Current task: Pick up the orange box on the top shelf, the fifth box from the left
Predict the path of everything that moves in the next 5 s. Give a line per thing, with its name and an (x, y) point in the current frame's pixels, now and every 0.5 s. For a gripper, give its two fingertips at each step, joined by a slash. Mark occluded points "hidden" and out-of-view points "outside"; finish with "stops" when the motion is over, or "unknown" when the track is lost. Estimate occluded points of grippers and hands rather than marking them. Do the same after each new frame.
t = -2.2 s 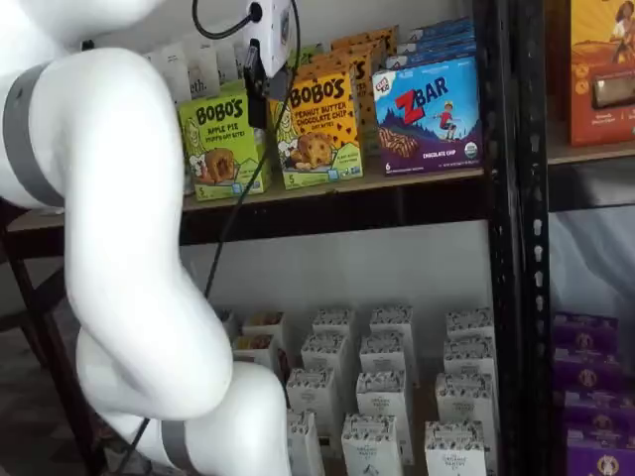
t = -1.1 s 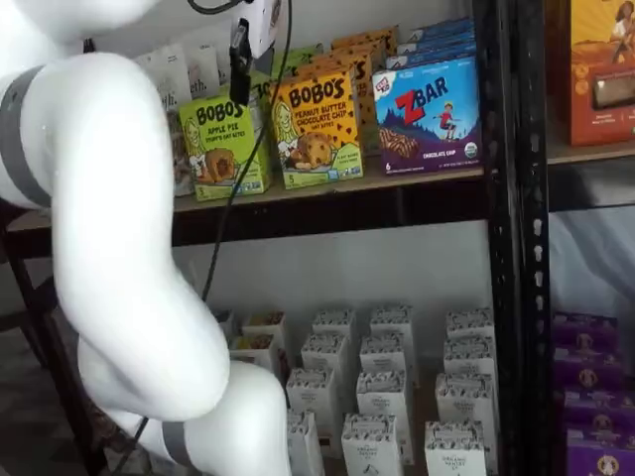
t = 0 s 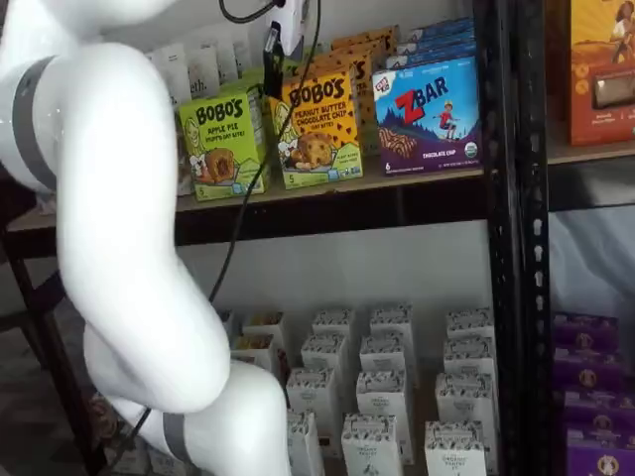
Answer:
gripper: (273, 93)/(292, 60) (294, 91)/(311, 56) (305, 89)/(321, 54) (311, 90)/(325, 53) (307, 94)/(321, 64) (307, 103)/(320, 70) (299, 113)/(312, 85) (292, 120)/(306, 94) (291, 123)/(304, 98) stops

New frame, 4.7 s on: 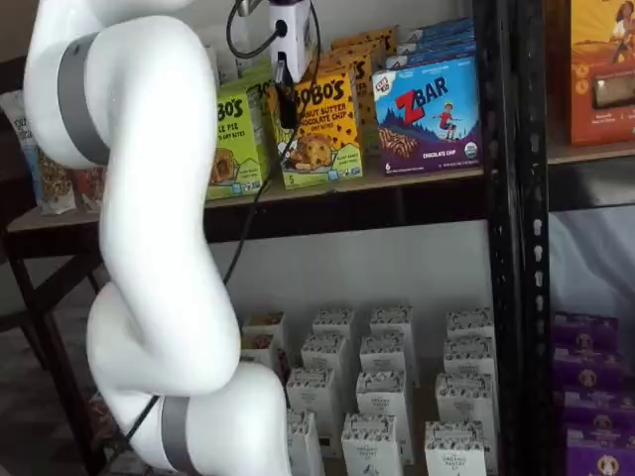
orange Bobo's peanut butter box: (316, 128) (316, 128) (316, 128) (316, 128) (316, 128) (316, 128) (314, 126) (312, 124) (308, 114) (302, 99) (301, 99)
gripper: (292, 123)/(304, 101) (292, 123)/(304, 101) (291, 122)/(303, 99) (293, 122)/(301, 104) (293, 122)/(302, 104) (293, 122)/(302, 104) (294, 121)/(300, 108) (294, 120)/(299, 109) (290, 110)/(296, 100) (279, 87)/(286, 78) (276, 79)/(283, 68)

